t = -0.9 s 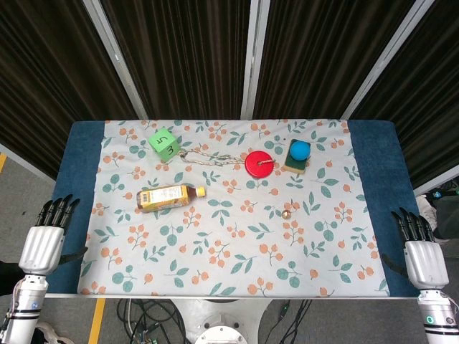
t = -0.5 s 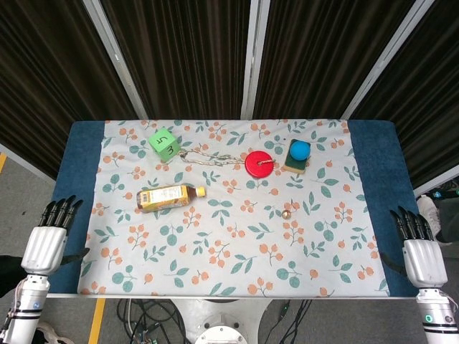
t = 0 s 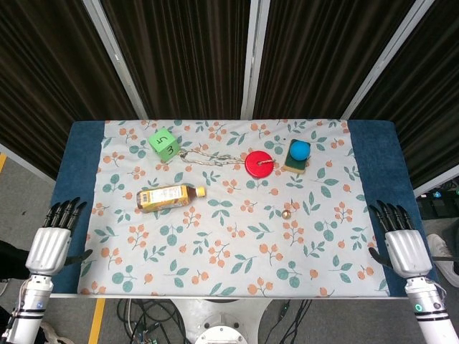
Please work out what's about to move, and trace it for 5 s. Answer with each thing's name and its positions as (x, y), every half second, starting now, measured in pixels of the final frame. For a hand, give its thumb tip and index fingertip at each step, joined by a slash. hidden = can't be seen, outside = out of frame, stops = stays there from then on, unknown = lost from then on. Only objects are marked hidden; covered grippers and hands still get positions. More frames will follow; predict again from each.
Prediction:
right robot hand: (369, 248)/(369, 206) (322, 227)/(306, 189) (299, 221)/(279, 187) (292, 219)/(277, 196) (290, 218)/(279, 200) (289, 216)/(280, 203) (288, 215)/(282, 205) (288, 214)/(283, 206) (289, 211)/(283, 203) (285, 209)/(282, 204) (288, 203)/(286, 199)

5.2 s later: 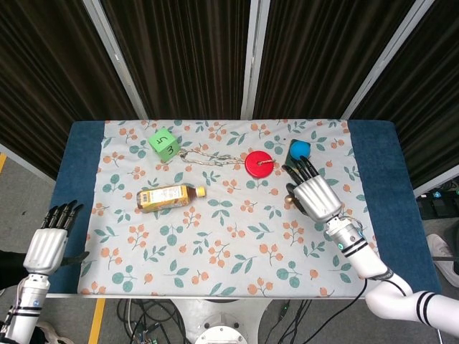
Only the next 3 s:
small gold bell: (289, 200) (292, 198) (293, 199) (298, 210) (301, 215) stops
right robot hand: (292, 199)/(290, 194) (296, 198)/(293, 193) (295, 199)/(293, 195) (301, 209)/(298, 204) (304, 213)/(300, 207) (306, 218)/(294, 200) (311, 223)/(290, 187)

